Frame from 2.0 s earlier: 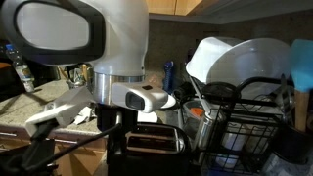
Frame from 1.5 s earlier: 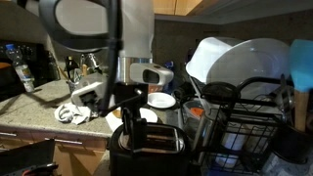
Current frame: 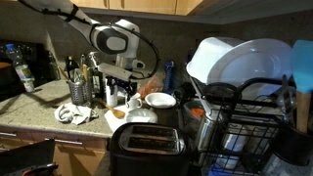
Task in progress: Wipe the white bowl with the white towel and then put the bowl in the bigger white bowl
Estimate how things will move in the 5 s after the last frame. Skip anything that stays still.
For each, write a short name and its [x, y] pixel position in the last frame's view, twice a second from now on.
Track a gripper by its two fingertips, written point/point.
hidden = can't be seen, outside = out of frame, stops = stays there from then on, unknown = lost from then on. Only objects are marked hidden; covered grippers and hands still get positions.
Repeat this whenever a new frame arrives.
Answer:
gripper: [128, 101]/[113, 95] [111, 101]/[96, 94] [95, 104]/[79, 97] [84, 104]/[67, 96] [83, 105]/[66, 97] [78, 102]/[61, 96] [70, 106]/[53, 101] [67, 112]/[49, 108] [70, 112]/[53, 110] [67, 114]/[53, 113] [62, 116]/[58, 116]

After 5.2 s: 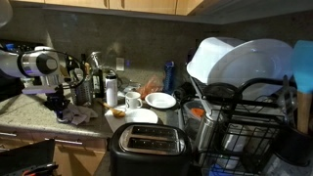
white towel: [75, 114] [77, 114] [79, 117] [84, 117] [96, 116] [111, 115] [115, 117] [117, 115] stops
gripper: [60, 116]/[60, 116] [65, 115]/[64, 115] [76, 110]/[76, 110] [87, 108]/[86, 108] [104, 102]/[103, 102] [122, 104]/[121, 104] [130, 111]/[130, 111] [135, 113]/[135, 113] [135, 119]/[134, 119] [135, 122]/[135, 122] [138, 121]/[138, 122]

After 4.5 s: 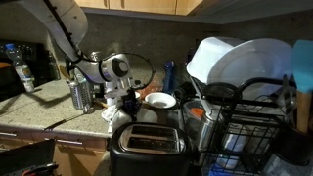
gripper: [135, 122]/[134, 122] [138, 122]/[138, 122] [136, 120]/[136, 120] [136, 120]/[136, 120] [135, 116]/[134, 116] [134, 119]/[134, 119] [141, 129]/[141, 129] [142, 128]/[142, 128] [140, 119]/[139, 119] stops

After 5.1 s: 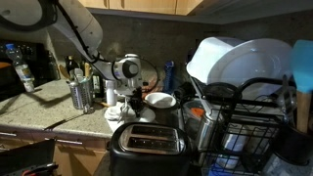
white towel: [120, 113] [119, 112] [119, 111] [120, 110] [121, 106] [124, 100] [125, 97] [124, 97] [123, 99] [121, 102] [121, 102]
gripper: [138, 118]/[137, 118] [136, 115]/[136, 115] [134, 112]/[134, 112] [136, 109]/[135, 109] [137, 98]/[137, 98] [135, 84]/[135, 84] [130, 77]/[130, 77] [123, 76]/[122, 76] [117, 81]/[117, 81] [119, 84]/[115, 82] [119, 84]/[115, 82]

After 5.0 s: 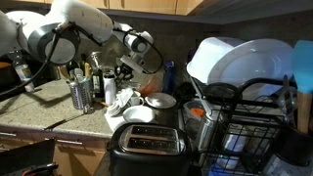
gripper: [119, 84]/[115, 82] [123, 86]/[115, 81] [134, 86]/[121, 80] [138, 84]/[124, 78] [129, 92]/[115, 86] [119, 104]/[105, 98] [123, 112]/[108, 108] [129, 112]/[114, 112] [131, 112]/[116, 113] [130, 115]/[114, 116] [126, 118]/[118, 119]

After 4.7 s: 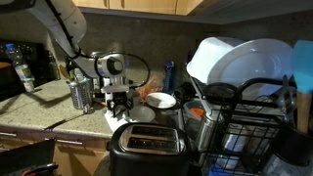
smaller white bowl: [139, 115] [139, 115] [139, 115] [147, 113] [154, 108] [158, 102] [159, 101] stops
gripper: [128, 116]/[115, 117] [125, 118]/[120, 119] [126, 116]/[123, 116] [134, 112]/[132, 112] [141, 105]/[140, 106] [144, 99]/[142, 100] [147, 100]/[146, 100] [153, 98]/[151, 98] stops

